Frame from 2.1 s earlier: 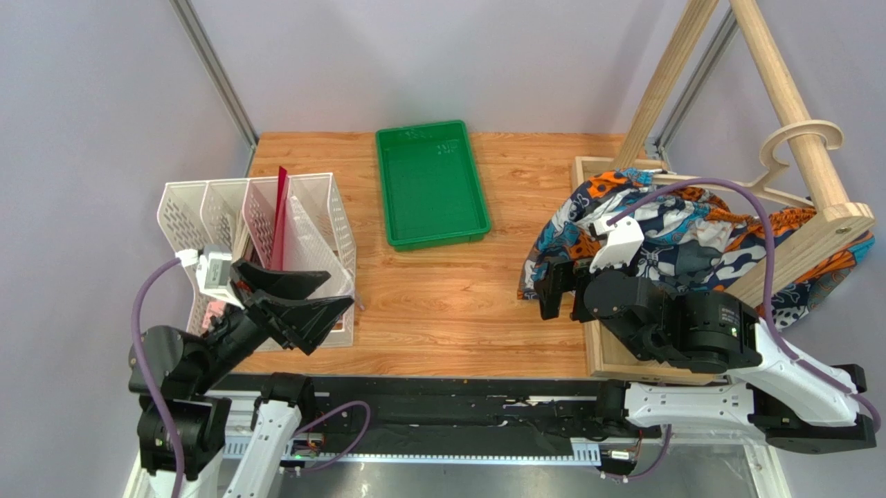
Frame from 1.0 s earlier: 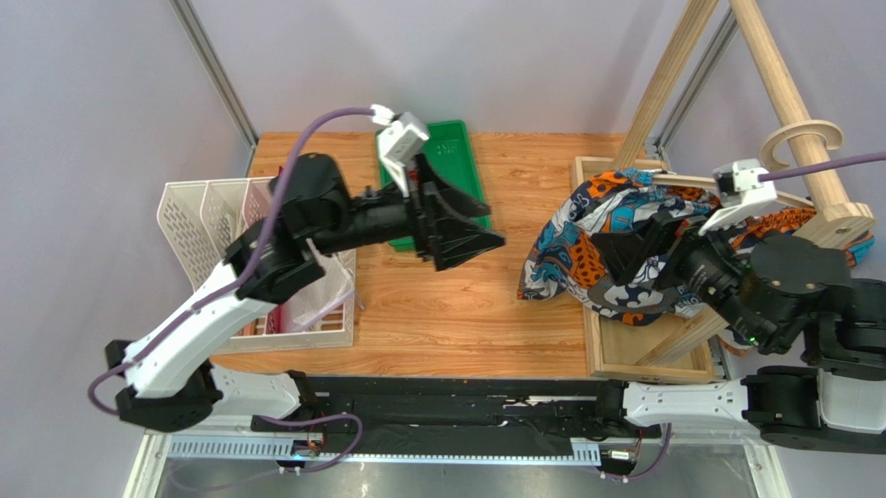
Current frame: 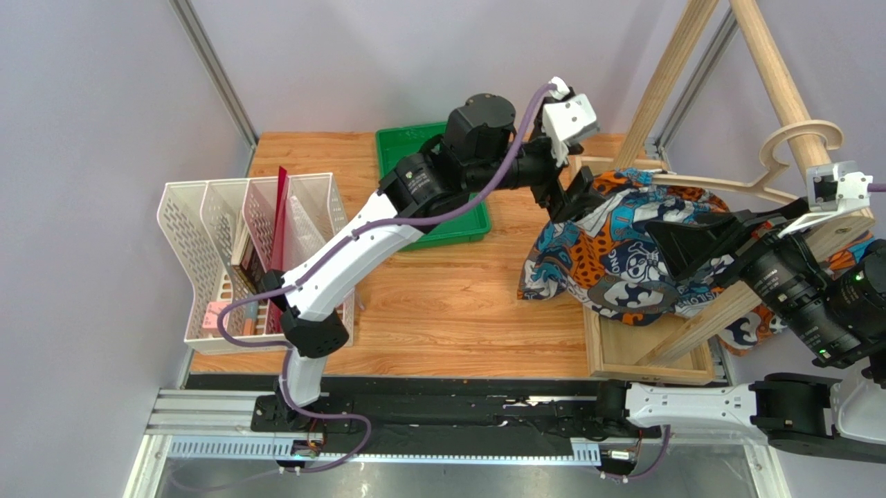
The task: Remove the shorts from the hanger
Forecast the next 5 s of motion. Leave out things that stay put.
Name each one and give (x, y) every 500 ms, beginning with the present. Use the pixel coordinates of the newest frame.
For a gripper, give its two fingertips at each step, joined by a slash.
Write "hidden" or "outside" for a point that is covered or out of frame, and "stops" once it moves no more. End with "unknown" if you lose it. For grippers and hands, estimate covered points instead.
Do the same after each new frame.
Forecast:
patterned orange and blue shorts: (678, 252) (678, 252) (675, 245) (670, 222) (586, 239) (488, 270) (461, 287) (468, 288) (481, 288) (490, 288) (491, 289)
light wooden hanger: (756, 191) (756, 191) (750, 169) (741, 135) (632, 139) (514, 167) (496, 202) (515, 211) (527, 210) (535, 209) (537, 212)
robot's left gripper: (582, 152)/(603, 196) (617, 170)/(628, 202) (628, 191)/(628, 191) (626, 174)/(626, 174) (548, 173)/(548, 173) (428, 219)/(428, 219) (417, 249)/(417, 249) (432, 257)/(432, 257) (447, 256)/(447, 256) (426, 236)/(445, 258) (438, 216)/(458, 232)
robot's right gripper: (646, 221)/(693, 211) (640, 228)/(683, 215) (632, 234)/(675, 219) (623, 237)/(668, 222) (598, 242)/(645, 227) (485, 218)/(537, 203) (507, 184)/(552, 169) (501, 189)/(526, 180) (529, 181)/(530, 181) (539, 180)/(541, 179) (539, 183)/(541, 183)

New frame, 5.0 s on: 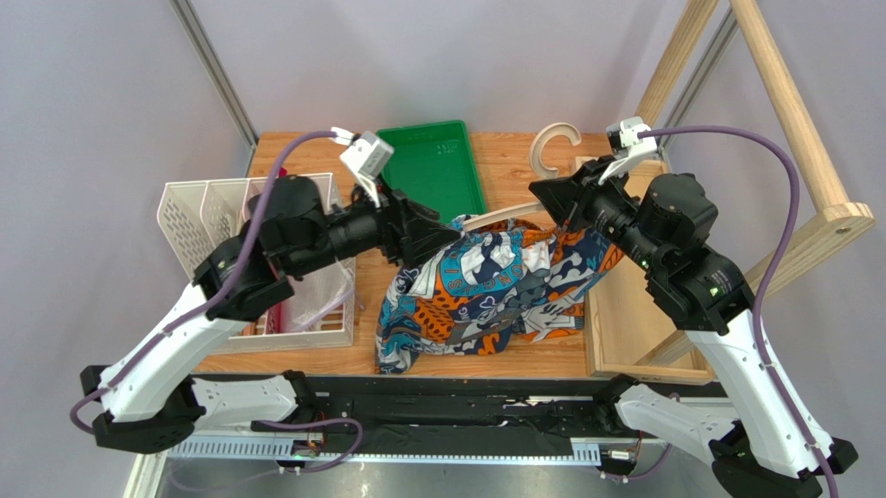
patterned orange and blue shorts: (491, 289) (491, 289) (491, 289) (492, 290) (496, 287) (496, 287) (479, 289) (465, 288) (468, 284) (470, 292) (472, 291)
light wooden hanger: (537, 212) (537, 213) (536, 214) (540, 215) (551, 215) (557, 214) (511, 220) (506, 229) (540, 229) (541, 230) (541, 243)
robot's left gripper: (438, 216)/(458, 232) (454, 219)/(469, 228) (448, 217)/(468, 230) (463, 225)/(463, 225) (440, 219)/(440, 219) (412, 225)/(412, 225) (426, 222)/(426, 222) (447, 202)/(447, 202) (511, 195)/(511, 195) (494, 213)/(519, 218) (406, 226)/(428, 241)
robot's right gripper: (539, 183)/(541, 183) (537, 186)/(539, 185) (536, 187)/(538, 187) (539, 188)/(541, 188) (563, 186)/(564, 186) (589, 189)/(591, 189) (516, 181)/(517, 181) (522, 161)/(522, 161) (588, 170)/(589, 169) (563, 183)/(564, 183) (551, 198)/(552, 197)

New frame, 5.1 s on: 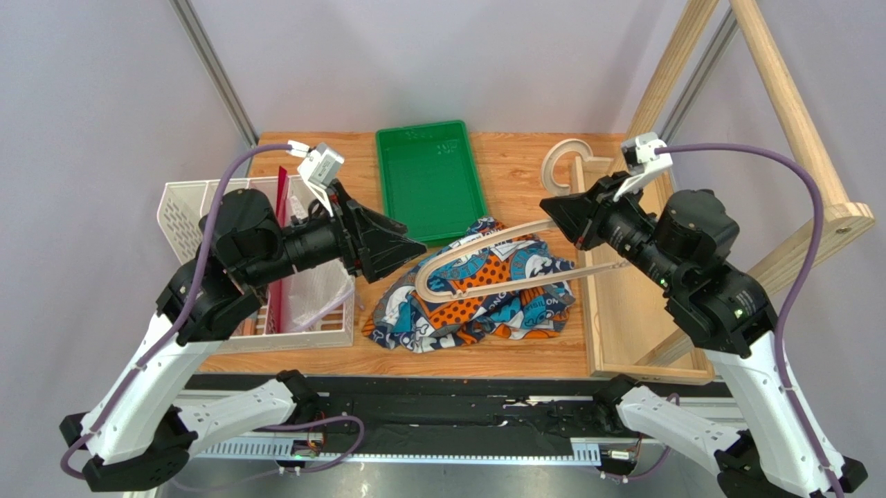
light wooden hanger: (541, 245) (540, 246) (544, 245) (539, 225) (552, 205) (555, 199) (543, 196) (540, 194) (544, 193) (591, 182) (671, 163)
robot's left gripper: (409, 228)/(427, 244) (444, 248)/(459, 265) (462, 270)/(462, 270) (454, 263)/(454, 263) (473, 246)/(473, 246) (483, 243)/(483, 243) (472, 242)/(472, 242) (469, 246)/(469, 246) (472, 246)/(472, 246) (395, 239)/(412, 252) (376, 247)/(393, 258)
robot's right gripper: (549, 200)/(550, 199) (548, 203)/(550, 202) (553, 202)/(555, 201) (545, 209)/(581, 202) (538, 209)/(560, 213) (474, 221)/(496, 228) (467, 218)/(474, 221) (460, 222)/(466, 227) (459, 223)/(460, 224) (473, 206)/(475, 208) (551, 170)/(552, 172)

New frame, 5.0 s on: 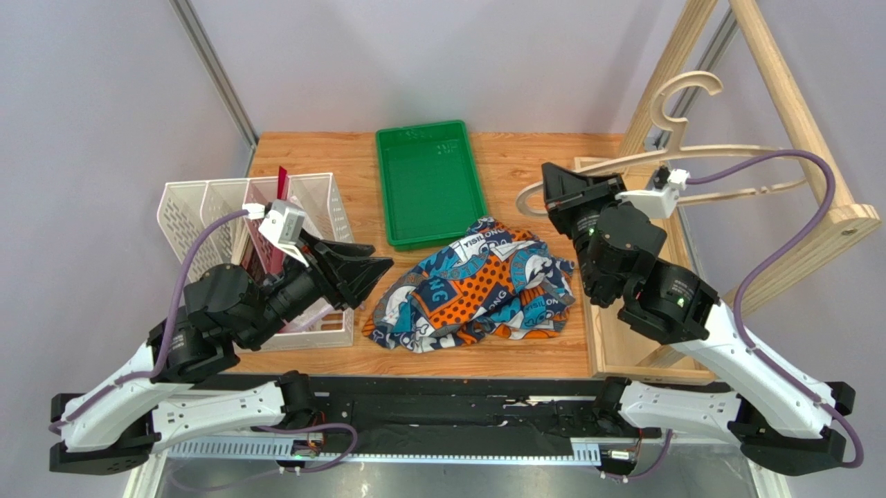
light wooden hanger: (670, 163) (706, 158) (706, 126) (692, 97) (701, 100) (703, 105) (700, 104) stops
robot's left gripper: (376, 247)/(393, 258) (386, 250)/(403, 260) (382, 250)/(399, 260) (382, 250)/(399, 261) (383, 250)/(401, 261) (384, 251)/(401, 262) (381, 253)/(398, 264) (390, 258)/(409, 270) (398, 272)/(416, 283) stops
robot's right gripper: (551, 170)/(552, 172) (590, 158)/(591, 161) (583, 100)/(583, 102) (590, 82)/(590, 85) (601, 80)/(602, 82) (596, 92)/(598, 110) (591, 122)/(617, 160) (509, 252)/(550, 255) (493, 300)/(525, 318) (477, 304)/(509, 324) (484, 305)/(503, 314)

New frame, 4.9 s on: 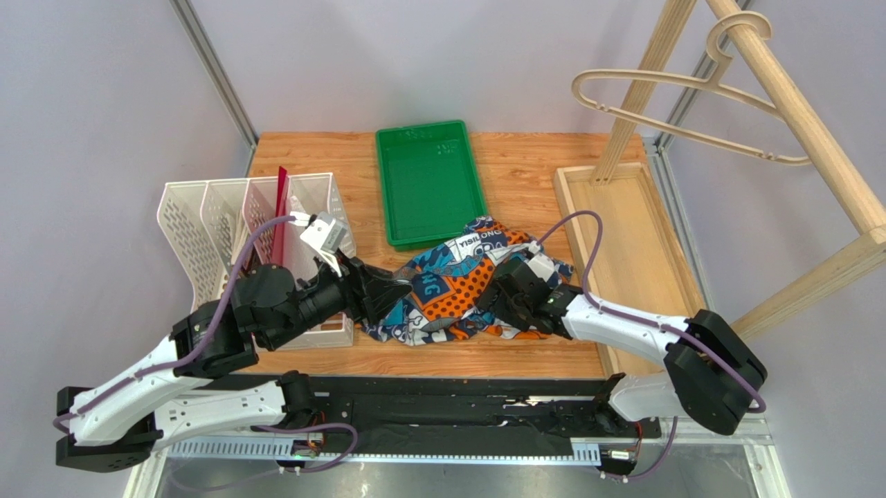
patterned orange and blue shorts: (468, 288) (469, 289) (470, 287) (474, 258) (445, 192) (435, 183) (431, 187) stops
robot's left gripper: (394, 274)/(412, 284) (397, 275)/(416, 285) (400, 275)/(419, 286) (389, 275)/(408, 285) (373, 274)/(391, 284) (365, 278)/(384, 289) (357, 278)/(375, 288) (371, 278)/(389, 289) (403, 277)/(420, 289) (430, 292)/(446, 303) (429, 319)/(443, 327)
robot's right gripper: (479, 303)/(503, 316) (493, 309)/(493, 309) (487, 285)/(487, 285) (467, 196)/(467, 196) (455, 131)/(455, 131) (434, 118)/(434, 118) (421, 140)/(421, 140) (414, 157)/(440, 161) (439, 184)/(476, 187) (488, 293)/(520, 291) (490, 308)/(521, 308)

